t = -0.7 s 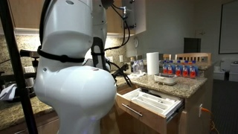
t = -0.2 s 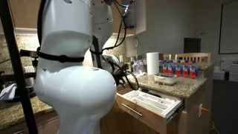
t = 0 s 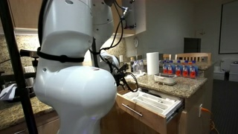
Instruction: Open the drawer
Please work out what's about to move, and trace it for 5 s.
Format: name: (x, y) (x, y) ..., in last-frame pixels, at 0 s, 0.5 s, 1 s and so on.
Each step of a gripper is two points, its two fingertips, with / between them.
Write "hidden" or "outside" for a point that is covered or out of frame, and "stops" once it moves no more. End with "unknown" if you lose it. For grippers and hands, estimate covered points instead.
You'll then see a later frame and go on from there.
gripper: (124, 90)/(115, 95) (124, 94)/(114, 98) (126, 91)/(116, 93) (131, 88)/(121, 88) (136, 87)/(127, 85) (139, 92)/(131, 89) (135, 98)/(127, 96) (134, 101)/(126, 99) (129, 102)/(122, 99) (129, 101)/(122, 98) (130, 90)/(123, 89)

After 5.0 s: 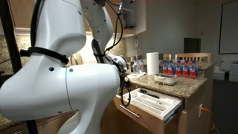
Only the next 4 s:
gripper: (130, 90)/(123, 89) (126, 88)/(119, 88) (123, 95)/(116, 94) (125, 87)/(117, 87) (135, 76)/(125, 76) (145, 69)/(132, 70) (149, 69)/(135, 70) stops

